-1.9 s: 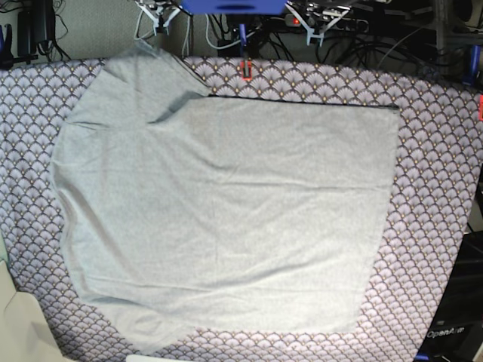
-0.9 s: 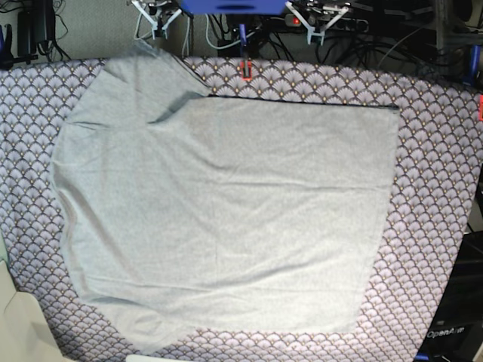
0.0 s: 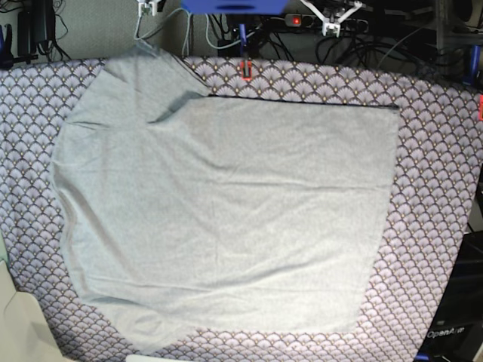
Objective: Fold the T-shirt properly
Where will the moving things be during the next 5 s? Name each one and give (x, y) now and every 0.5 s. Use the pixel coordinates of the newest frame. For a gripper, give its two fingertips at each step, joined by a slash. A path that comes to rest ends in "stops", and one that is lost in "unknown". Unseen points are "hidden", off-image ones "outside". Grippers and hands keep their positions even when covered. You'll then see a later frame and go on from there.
robot's left gripper: (322, 18)/(322, 18) (324, 13)/(324, 13) (357, 19)/(357, 19) (365, 20)/(365, 20) (373, 12)/(373, 12) (375, 6)/(375, 6) (364, 13)/(363, 13) (374, 24)/(374, 25) (372, 78)/(372, 78) (363, 110)/(363, 110) (342, 92)/(342, 92)
robot's right gripper: (161, 7)/(160, 7) outside outside outside (105, 1)/(103, 1) (95, 21)/(93, 21) (95, 39)/(93, 39) (98, 37)/(96, 37) (100, 39)/(99, 39) (101, 44)/(99, 44) (101, 46)/(99, 46)

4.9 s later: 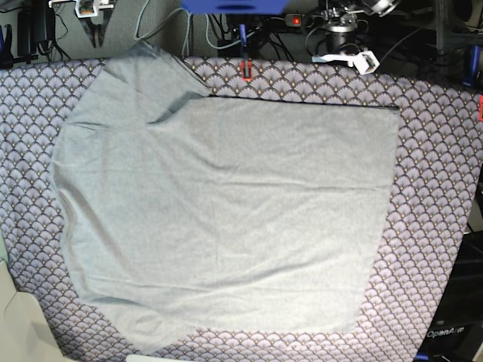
robot's left gripper: (341, 100)/(341, 100) (351, 45)/(351, 45) (358, 14)/(358, 14) (380, 6)/(380, 6) (348, 40)/(348, 40) (310, 23)/(310, 22) (351, 9)/(351, 9) (342, 11)/(342, 11) (362, 6)/(362, 6) (375, 30)/(375, 30) (392, 90)/(392, 90)
robot's right gripper: (101, 45)/(99, 45) (101, 46)/(100, 46) (102, 49)/(101, 49) (102, 48)/(101, 48) (102, 53)/(100, 53) (101, 57)/(100, 57) (101, 57)/(99, 57) (101, 57)/(99, 57) (102, 59)/(101, 59) (103, 59)/(101, 59) (102, 66)/(101, 66)

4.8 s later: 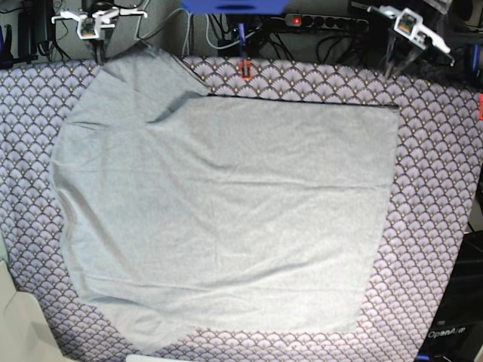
robot's left gripper: (385, 75)/(385, 74) (413, 113)/(413, 113) (415, 121)/(395, 113) (390, 112)/(369, 106) (399, 112)/(370, 105) (399, 100)/(376, 103) (402, 109)/(379, 114) (395, 120)/(373, 125) (384, 119)/(381, 120) stops
robot's right gripper: (103, 61)/(101, 61) (99, 84)/(98, 84) (100, 92)/(98, 92) (100, 93)/(98, 93) (99, 95)/(98, 95) (97, 96)/(95, 96) (97, 96)/(95, 96) (97, 96)/(95, 96) (97, 97)/(95, 97) (81, 114)/(79, 114) (85, 119)/(71, 117)

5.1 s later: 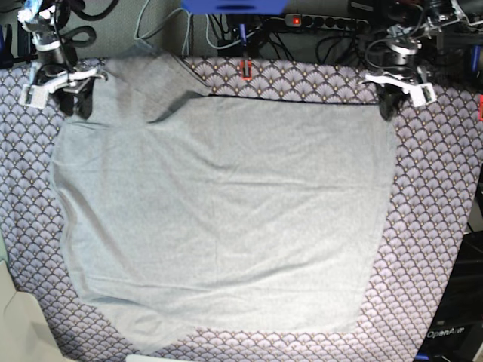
light grey T-shirt: (217, 206) (217, 206) (217, 205) (217, 205) (217, 206) (218, 206) (218, 206) (216, 211) (214, 223) (212, 228) (211, 232)
robot's left gripper: (385, 119)/(384, 119) (388, 119)/(387, 119) (391, 119)/(389, 119) (391, 120)/(389, 120) (391, 124)/(390, 124) (391, 124)/(390, 124) (391, 125)/(390, 125) (394, 148)/(393, 148) (415, 178)/(413, 178) (392, 180)/(391, 180) (384, 160)/(383, 161)
robot's right gripper: (90, 116)/(75, 113) (84, 94)/(72, 88) (90, 89)/(79, 82) (99, 86)/(88, 80) (104, 83)/(94, 77) (115, 83)/(107, 78) (119, 79)/(118, 79) (102, 105)/(101, 105) (93, 141)/(92, 140) (74, 151)/(73, 151) (58, 163)/(57, 163)

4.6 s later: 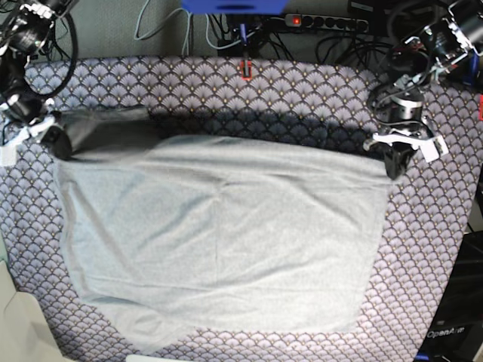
light grey T-shirt: (211, 229) (211, 232) (211, 237) (211, 244) (213, 249) (213, 252) (215, 257) stops
robot's left gripper: (390, 178)/(389, 179) (384, 159)/(383, 159) (400, 198)/(399, 198) (387, 224)/(385, 225) (388, 246)/(387, 247) (389, 251)/(388, 252) (370, 263)/(369, 264) (380, 265)/(379, 265) (383, 275)/(382, 276) (381, 284)/(380, 284) (370, 282)/(369, 283)
robot's right gripper: (67, 156)/(66, 156) (59, 163)/(57, 163) (71, 165)/(70, 164) (76, 183)/(75, 183) (84, 201)/(82, 201) (97, 220)/(95, 220) (90, 250)/(89, 249) (106, 252)/(105, 251) (106, 258)/(105, 257) (107, 268)/(106, 268) (109, 262)/(107, 262)

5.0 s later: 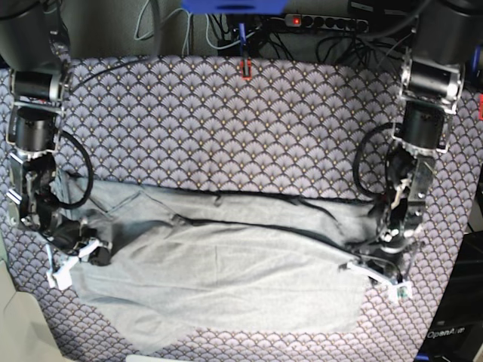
robot's left gripper: (370, 282)/(369, 283) (379, 279)/(375, 279) (387, 264)/(364, 269) (378, 242)/(353, 245) (376, 204)/(351, 205) (404, 191)/(383, 199) (385, 207)/(363, 215) (388, 201)/(367, 210) (385, 208)/(364, 217) (378, 213)/(370, 217) (379, 213)/(370, 217)
robot's right gripper: (109, 262)/(107, 262) (109, 258)/(108, 257) (111, 247)/(97, 245) (76, 211)/(62, 208) (65, 190)/(52, 186) (75, 178)/(62, 175) (74, 188)/(61, 184) (75, 185)/(61, 182) (76, 180)/(62, 177) (79, 182)/(65, 180) (86, 198)/(71, 196)

